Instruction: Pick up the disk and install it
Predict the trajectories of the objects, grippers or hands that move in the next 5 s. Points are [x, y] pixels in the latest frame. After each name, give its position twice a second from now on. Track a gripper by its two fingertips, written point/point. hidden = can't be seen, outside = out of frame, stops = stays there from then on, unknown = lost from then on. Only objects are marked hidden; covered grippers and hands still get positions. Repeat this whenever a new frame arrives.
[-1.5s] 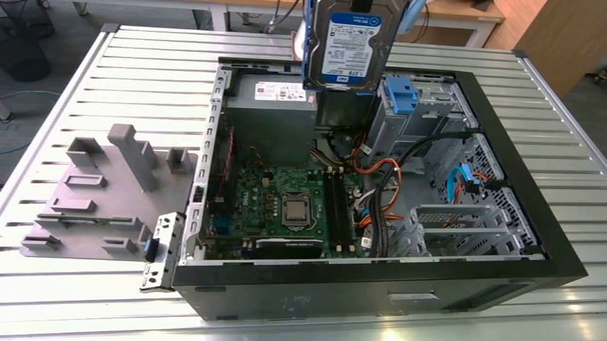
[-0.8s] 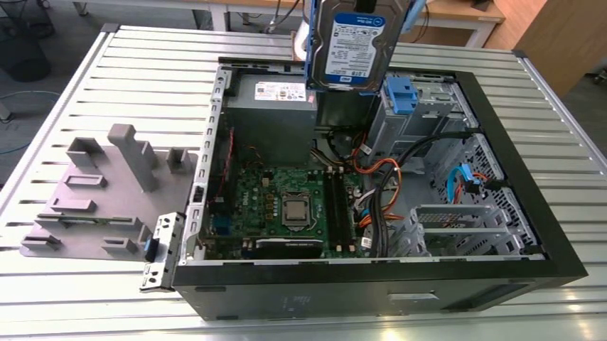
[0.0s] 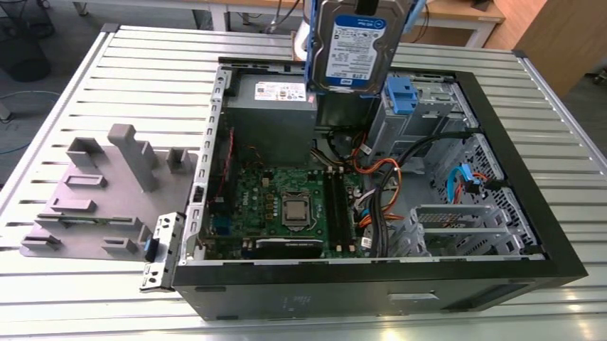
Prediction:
hard disk in blue caddy: [358, 39] [359, 43] [361, 47] [364, 55] [366, 63] [368, 71] [370, 80] [373, 89] [376, 98] [379, 106] [381, 114]
black two-finger gripper: [366, 14]/[363, 6] [368, 19]/[365, 11] [370, 25]/[367, 16] [372, 32]/[369, 24] [375, 40]/[372, 32] [377, 48]/[374, 40] [380, 57]/[377, 48] [383, 66]/[379, 58] [386, 76]/[382, 67] [389, 84]/[385, 75] [392, 93]/[387, 83]

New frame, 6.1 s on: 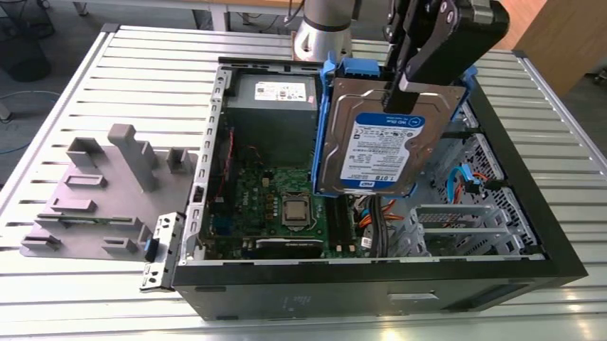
hard disk in blue caddy: [387, 132] [394, 130] [406, 131] [423, 134] [440, 139] [455, 145] [466, 152] [473, 159] [480, 162] [488, 164] [495, 167]
black two-finger gripper: [398, 112]/[394, 101] [406, 112]/[401, 101] [421, 114]/[415, 104] [441, 119]/[434, 108] [461, 124]/[453, 114] [479, 131]/[471, 120] [492, 139]/[484, 128] [503, 148]/[494, 137] [512, 151]/[503, 140] [521, 154]/[512, 143] [530, 156]/[520, 146]

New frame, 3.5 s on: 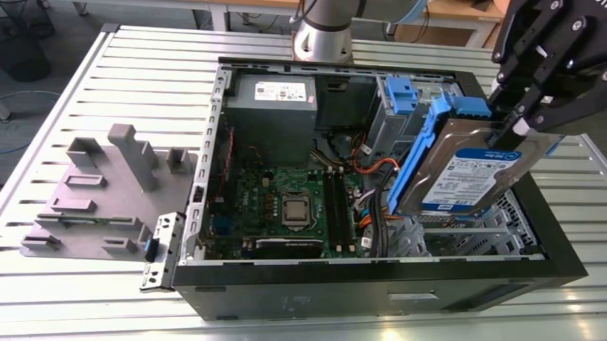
hard disk in blue caddy: [473, 159] [480, 162] [488, 164] [495, 167] [499, 169] stops
black two-finger gripper: [503, 148]/[494, 137] [512, 151]/[503, 140] [521, 154]/[512, 143] [530, 156]/[520, 146] [535, 159]/[526, 148] [537, 160]/[527, 149] stops

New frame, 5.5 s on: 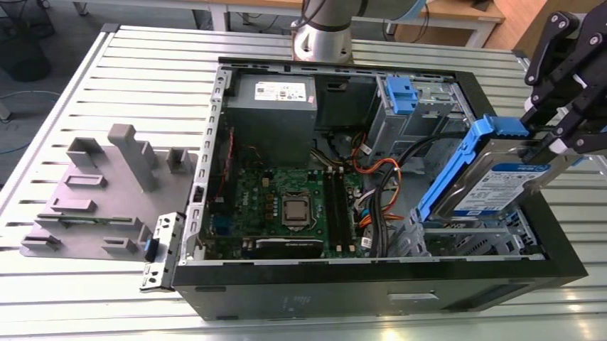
hard disk in blue caddy: [499, 172] [498, 173] [498, 174] [497, 174] [493, 179] [488, 183] [484, 188] [480, 191] [476, 195] [472, 199] [469, 202]
black two-finger gripper: [535, 163]/[525, 152] [534, 164]/[525, 153] [534, 164]/[524, 154] [533, 165]/[524, 154] [527, 170]/[518, 160] [521, 176]/[512, 165] [515, 181]/[506, 170] [509, 186]/[502, 175] [503, 191]/[496, 180] [497, 196]/[490, 186] [492, 201]/[486, 190]

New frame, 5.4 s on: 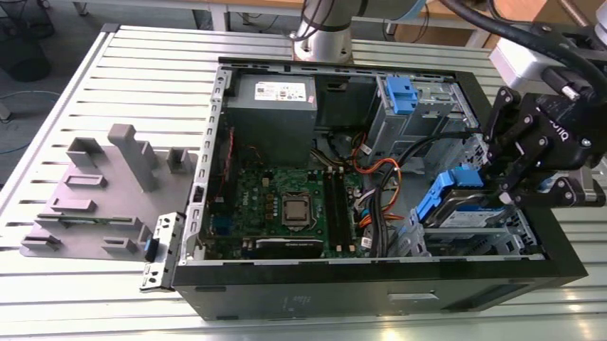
hard disk in blue caddy: [467, 204] [465, 205] [465, 205] [463, 207] [460, 211] [458, 214] [447, 228] stops
black two-finger gripper: [488, 206]/[482, 194] [486, 207]/[479, 196] [486, 207]/[479, 196] [482, 210]/[475, 199] [479, 213]/[472, 200] [477, 215]/[469, 199] [477, 218]/[465, 189] stops

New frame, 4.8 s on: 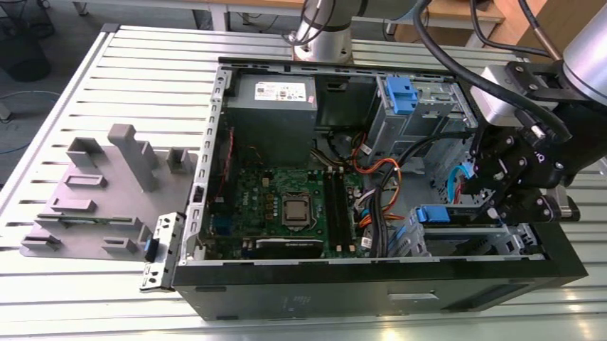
black two-finger gripper: [474, 220]/[463, 192] [476, 220]/[464, 192] [476, 219]/[465, 192] [477, 219]/[466, 191] [480, 215]/[468, 189] [484, 210]/[470, 187] [484, 207]/[471, 187] [482, 205]/[472, 188] [481, 203]/[471, 188] stops

